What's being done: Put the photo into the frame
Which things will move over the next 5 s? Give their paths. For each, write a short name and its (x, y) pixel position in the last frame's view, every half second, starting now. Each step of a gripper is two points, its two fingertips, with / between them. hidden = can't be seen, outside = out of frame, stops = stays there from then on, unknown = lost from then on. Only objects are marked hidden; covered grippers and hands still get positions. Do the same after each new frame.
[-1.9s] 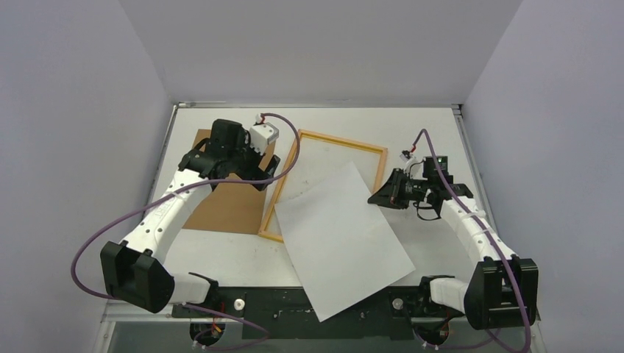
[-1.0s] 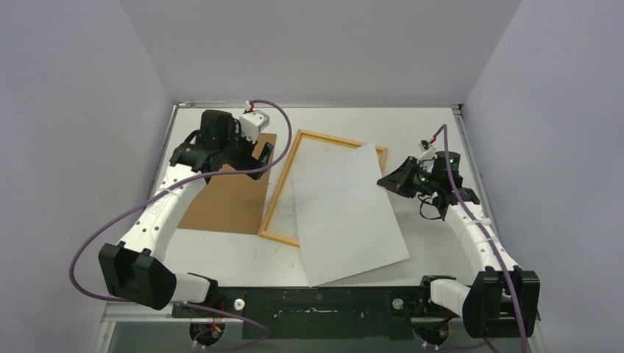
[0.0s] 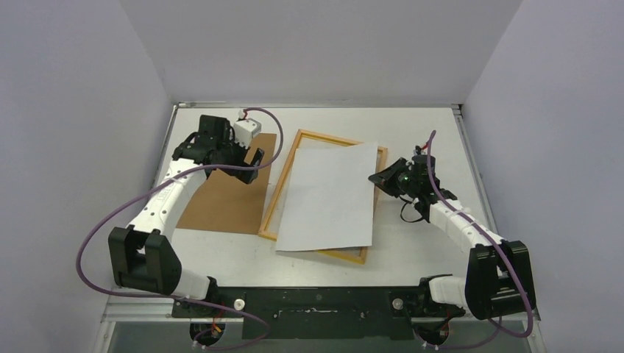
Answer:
robot's left gripper: (233, 161)/(257, 175) (230, 170)/(253, 185) (229, 180)/(249, 195) (229, 180)/(249, 195) (229, 180)/(249, 195) (229, 180)/(250, 195) (230, 180)/(251, 195) (235, 187)/(253, 203) (243, 198)/(258, 215) (254, 202)/(268, 219) (266, 201)/(280, 219)
robot's right gripper: (370, 177)/(371, 179) (374, 179)/(375, 181) (367, 180)/(368, 182) (369, 179)/(370, 180) (367, 179)/(368, 180) (366, 182)/(368, 184) (365, 174)/(381, 185) (377, 170)/(394, 180) (377, 175)/(394, 185) (385, 173)/(402, 184) (392, 172)/(409, 184)

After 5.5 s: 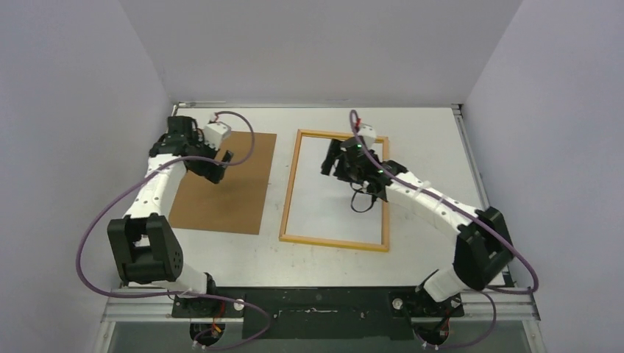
brown backing board: (225, 181) (225, 181) (225, 181) (225, 181) (229, 180) (234, 180) (241, 180) (248, 180) (256, 182) (263, 183) (265, 183)
robot's left gripper: (199, 163)/(223, 177) (158, 185)/(182, 188) (155, 189)/(177, 191) (157, 189)/(171, 190) (167, 185)/(180, 186) (173, 184)/(187, 186) (183, 182)/(195, 185) (191, 180)/(203, 183) (204, 178)/(216, 182) (209, 179)/(220, 183) (210, 180)/(221, 183)
robot's right gripper: (323, 166)/(346, 172) (251, 177)/(274, 179) (252, 185)/(274, 187) (251, 184)/(273, 187) (253, 180)/(274, 185) (255, 178)/(276, 184) (260, 179)/(281, 186) (264, 178)/(286, 186) (279, 186)/(300, 194) (287, 186)/(306, 195) (288, 186)/(308, 195)

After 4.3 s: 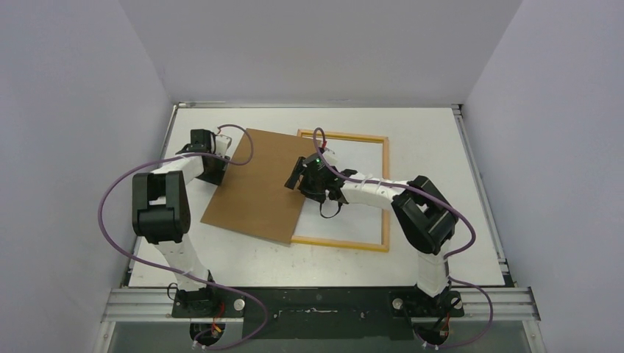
brown backing board: (262, 183) (264, 183) (265, 183) (266, 183) (267, 183) (267, 183) (268, 183) (263, 181) (253, 177) (246, 175) (246, 166)
robot's right gripper: (286, 185)/(305, 195) (288, 186)/(307, 195) (290, 188)/(309, 196) (292, 185)/(310, 193) (292, 184)/(307, 192) (298, 183)/(315, 192) (296, 185)/(312, 193) (299, 186)/(305, 189) (289, 176)/(292, 177) (269, 168)/(278, 172) (266, 167)/(268, 167)

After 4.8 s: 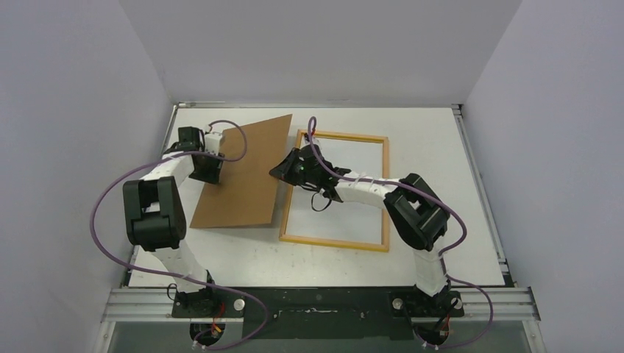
brown backing board: (244, 175) (252, 149) (258, 129) (259, 130) (259, 131) (266, 109) (265, 138) (261, 182) (255, 191) (245, 193) (253, 184)
robot's left gripper: (208, 179)/(219, 182) (187, 106)/(215, 123) (210, 166)/(233, 195) (248, 167)/(255, 192) (237, 151)/(238, 153) (230, 136)/(232, 137) (236, 177)/(237, 179) (233, 188)/(234, 191) (234, 194)/(235, 196) (222, 167)/(231, 184) (169, 105)/(215, 134)
robot's right gripper: (270, 173)/(272, 174) (269, 148)/(271, 149) (283, 123)/(284, 124) (289, 126)/(290, 127) (287, 121)/(289, 126) (334, 99)/(349, 101) (343, 143)/(356, 108) (300, 185)/(301, 158) (284, 185)/(283, 162) (276, 181)/(276, 177) (277, 178)/(278, 176)

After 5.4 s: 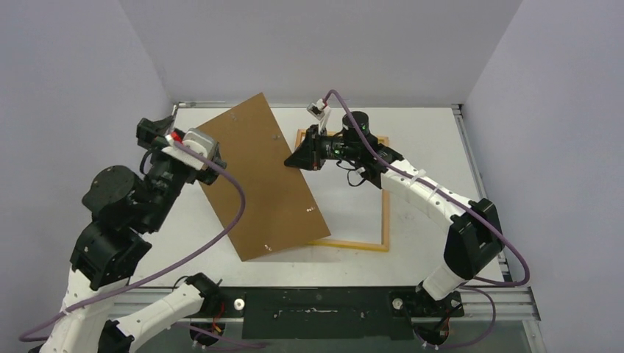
brown backing board: (261, 177) (287, 156) (315, 148) (341, 157) (341, 171) (341, 179) stops
robot's left gripper: (177, 114)/(220, 139) (171, 104)/(207, 115) (201, 152)/(230, 159) (237, 159)/(259, 171) (246, 165)/(266, 174) (258, 171)/(276, 180) (267, 178)/(284, 186) (270, 177)/(284, 183) (272, 176)/(285, 182) stops
robot's right gripper: (285, 161)/(286, 160) (317, 135)/(318, 135) (361, 127)/(361, 128) (379, 143)/(380, 144) (382, 152)/(382, 153) (379, 162)/(380, 164) stops

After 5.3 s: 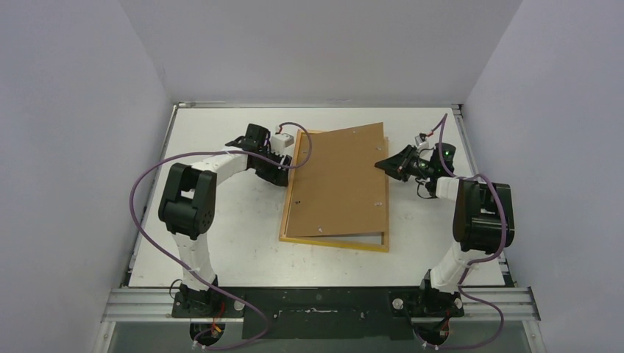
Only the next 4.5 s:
robot's right gripper: (376, 164)/(377, 165) (376, 164)/(376, 165) (376, 161)/(376, 162) (376, 158)/(376, 159) (374, 168)/(374, 169) (373, 171)/(375, 173) (359, 175)/(380, 182) (363, 173)/(388, 175) (352, 158)/(357, 159) (317, 163)/(319, 163)

